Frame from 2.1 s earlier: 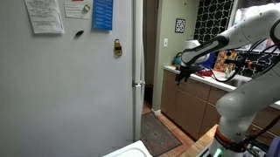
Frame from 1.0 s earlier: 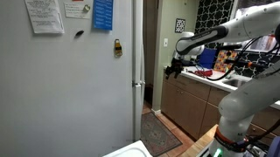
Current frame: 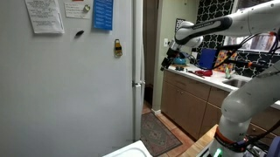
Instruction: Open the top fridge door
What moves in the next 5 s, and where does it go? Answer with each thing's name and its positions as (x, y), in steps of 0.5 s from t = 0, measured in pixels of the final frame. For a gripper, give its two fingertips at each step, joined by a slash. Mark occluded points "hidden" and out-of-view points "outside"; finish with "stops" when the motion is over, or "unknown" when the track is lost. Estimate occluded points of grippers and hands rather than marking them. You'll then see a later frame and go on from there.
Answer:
gripper: (166, 68)/(162, 70) (158, 66)/(157, 69) (155, 66)/(156, 68) (147, 62)/(151, 64) (144, 62)/(150, 64) (144, 62)/(150, 64) (144, 62)/(149, 64) (143, 62)/(149, 64) (142, 61)/(148, 63) (140, 62)/(144, 64) (140, 63)/(142, 64)

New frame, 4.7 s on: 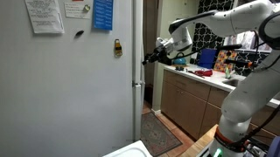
white top fridge door: (139, 39) (139, 39) (139, 39) (139, 39) (140, 39) (142, 39) (145, 38) (146, 38) stops
gripper: (140, 63)/(143, 64) (140, 63)/(142, 64) (141, 63)/(143, 64) (141, 63)/(143, 64) (141, 63)/(144, 64) (148, 62)/(150, 63) (154, 58)/(159, 60) (157, 56)/(161, 59) (158, 55)/(161, 58) (159, 54)/(161, 58) (161, 52)/(164, 57)

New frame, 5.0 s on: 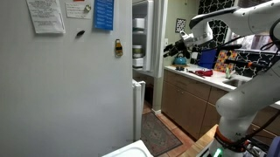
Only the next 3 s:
gripper: (161, 52)/(164, 57) (166, 49)/(168, 54) (167, 48)/(170, 53) (173, 43)/(176, 46) (181, 35)/(184, 37) (184, 33)/(187, 35) (184, 33)/(187, 35)

